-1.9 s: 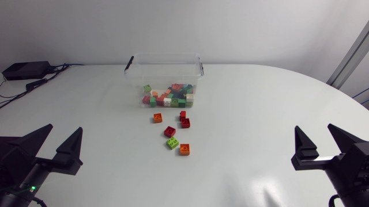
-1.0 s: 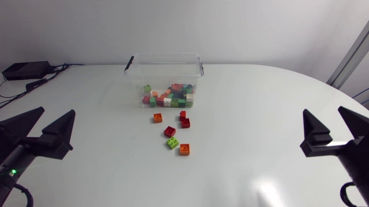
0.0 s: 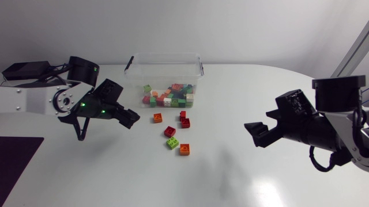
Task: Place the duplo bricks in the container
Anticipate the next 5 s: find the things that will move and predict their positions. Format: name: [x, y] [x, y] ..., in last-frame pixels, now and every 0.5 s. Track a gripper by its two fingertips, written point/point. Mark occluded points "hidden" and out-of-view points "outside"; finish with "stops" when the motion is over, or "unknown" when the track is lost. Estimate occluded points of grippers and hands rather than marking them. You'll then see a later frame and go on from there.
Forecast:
orange duplo brick: [157, 118] [157, 118] [157, 118] [157, 118] [157, 122] [151, 130] [151, 130] [151, 130] [150, 131] [146, 106] [143, 73]
orange duplo brick: [184, 149] [184, 149] [184, 149] [184, 149] [184, 149] [184, 149] [185, 143] [191, 116] [194, 79] [186, 59] [180, 55]
robot's left gripper: [124, 111]/[140, 121] [142, 119]/[149, 134] [153, 116]/[157, 131] [160, 115]/[162, 126] [161, 123]/[162, 130] [154, 124]/[153, 131] [151, 108]/[149, 117] [152, 124]/[152, 139] [154, 131]/[155, 138] [150, 112]/[150, 119] [146, 70]/[149, 77]
robot's right gripper: [242, 130]/[265, 118] [226, 155]/[239, 134] [214, 173]/[220, 149] [201, 168]/[206, 145] [190, 160]/[194, 139] [184, 158]/[186, 144] [186, 155]/[187, 148] [189, 127]/[191, 120] [191, 89]/[195, 83] [183, 65]/[188, 60] [175, 63]/[180, 59]

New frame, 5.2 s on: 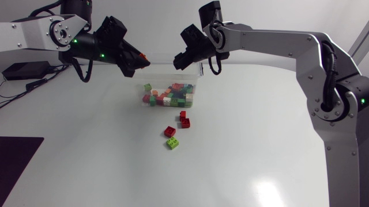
orange duplo brick: [142, 60] [149, 55] [156, 70] [164, 91] stops
orange duplo brick: [179, 58] [179, 95] stops
red duplo brick: [185, 123] [185, 123] [185, 123] [185, 123] [185, 123] [185, 123] [186, 124] [189, 126] [187, 108] [183, 71] [179, 57]
red duplo brick: [170, 132] [170, 132] [170, 132] [170, 132] [170, 132] [170, 132] [170, 132] [170, 133] [165, 131] [160, 100] [156, 72]
robot's left gripper: [146, 61]/[150, 66] [152, 56]/[156, 60] [148, 57]/[160, 66] [145, 72]/[153, 90] [160, 114]/[158, 134] [166, 122]/[162, 142] [170, 124]/[165, 142] [174, 131]/[168, 145] [170, 136]/[167, 142] [163, 100]/[163, 107] [156, 77]/[160, 83]
robot's right gripper: [173, 66]/[182, 60] [182, 75]/[196, 65] [192, 114]/[200, 97] [191, 140]/[194, 122] [188, 139]/[192, 123] [185, 132]/[187, 120] [184, 133]/[184, 126] [190, 137]/[190, 130] [188, 118]/[189, 111] [181, 81]/[185, 76] [177, 57]/[182, 54]

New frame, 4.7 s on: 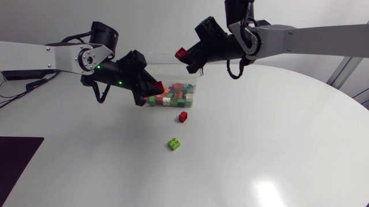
red duplo brick: [181, 55] [177, 59] [154, 96] stops
red duplo brick: [158, 87] [154, 62] [149, 53] [151, 83] [156, 90] stops
red duplo brick: [183, 117] [183, 117] [183, 117] [183, 117] [183, 117] [183, 117] [182, 116] [184, 111] [191, 93] [199, 75] [200, 62]
lime green duplo brick: [174, 144] [174, 144] [174, 144] [174, 144] [174, 144] [174, 144] [174, 144] [174, 143] [171, 140] [169, 137] [162, 114]
robot's left gripper: [160, 88]/[162, 95] [154, 65]/[159, 70] [147, 55]/[154, 58] [144, 62]/[156, 67] [134, 60]/[152, 70] [140, 78]/[156, 94] [155, 117]/[166, 135] [166, 138]/[173, 157] [170, 143]/[175, 154] [170, 145]/[173, 152] [153, 120]/[157, 127]
robot's right gripper: [179, 63]/[184, 58] [174, 64]/[182, 59] [177, 70]/[191, 61] [174, 105]/[188, 94] [182, 122]/[193, 111] [180, 127]/[190, 117] [181, 125]/[186, 119] [183, 117]/[187, 113] [193, 92]/[198, 87] [198, 79]/[204, 74] [200, 69]/[206, 64]

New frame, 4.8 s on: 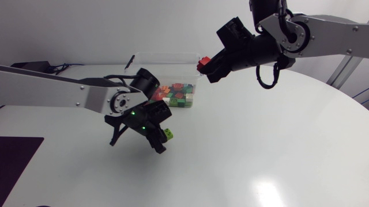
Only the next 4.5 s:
red duplo brick: [204, 64] [195, 57] [185, 55] [180, 68] [179, 93] stops
lime green duplo brick: [167, 135] [155, 84] [148, 52] [155, 59] [168, 86] stops
robot's left gripper: [161, 137]/[165, 144] [149, 83]/[155, 90] [145, 57]/[151, 61] [144, 50]/[153, 55] [125, 40]/[143, 50] [92, 33]/[116, 45] [62, 38]/[93, 52] [35, 55]/[71, 69] [29, 84]/[67, 95] [40, 114]/[74, 119]
robot's right gripper: [200, 74]/[205, 70] [196, 54]/[202, 50] [179, 62]/[185, 59] [174, 69]/[185, 63] [180, 60]/[198, 49] [215, 45]/[239, 32] [259, 46]/[291, 34] [291, 61]/[332, 48] [305, 92]/[348, 82] [293, 119]/[330, 116]

